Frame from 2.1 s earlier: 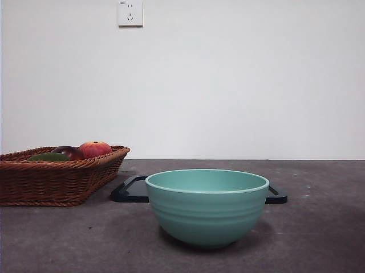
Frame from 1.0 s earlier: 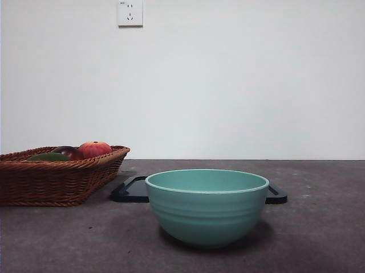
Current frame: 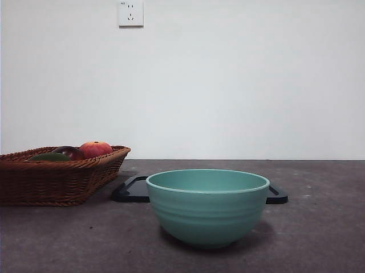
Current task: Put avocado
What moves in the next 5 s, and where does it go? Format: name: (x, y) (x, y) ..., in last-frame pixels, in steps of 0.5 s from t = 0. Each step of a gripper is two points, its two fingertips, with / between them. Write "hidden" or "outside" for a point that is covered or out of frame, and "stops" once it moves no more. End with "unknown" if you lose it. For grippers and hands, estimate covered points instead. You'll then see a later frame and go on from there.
green avocado: (47, 168) (47, 168) (47, 168) (47, 168) (47, 168) (47, 168) (47, 168) (43, 153) (111, 71) (193, 121) (209, 179)
left gripper: outside outside outside outside outside (3, 84)/(52, 72) (21, 157)/(76, 150) (25, 159)/(69, 162) (87, 79)/(139, 76) (166, 127)/(223, 128) (183, 183)/(238, 187)

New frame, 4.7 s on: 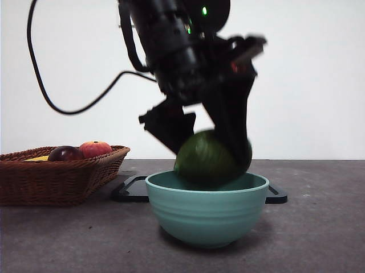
green avocado: (213, 159) (207, 191) (208, 199) (208, 201) (208, 201) (208, 201) (208, 201) (208, 201) (208, 201) (205, 178) (199, 149)
teal bowl: (207, 208) (204, 207) (205, 209) (205, 209) (205, 209) (205, 209) (205, 209) (205, 209) (205, 209) (204, 186) (198, 154)
left gripper: (185, 162)/(243, 168) (181, 196)/(234, 199) (184, 194)/(247, 187) (141, 46)/(198, 34) outside outside outside outside outside outside outside
right gripper: outside outside outside outside outside outside (256, 40)/(310, 82) (224, 147)/(287, 160) (235, 191)/(295, 196) (243, 173)/(267, 174) (232, 149)/(237, 149)

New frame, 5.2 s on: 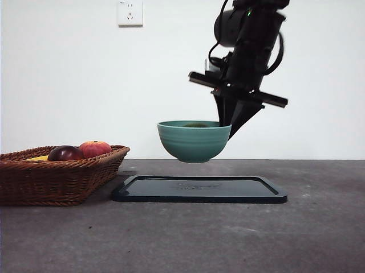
green avocado: (196, 138) (193, 163) (194, 167) stops
teal bowl: (194, 141) (192, 167) (195, 171) stops
right gripper: (224, 140)/(228, 141) (220, 165)/(224, 167) (208, 158)/(240, 163) (233, 60)/(282, 69) outside outside outside outside outside outside outside

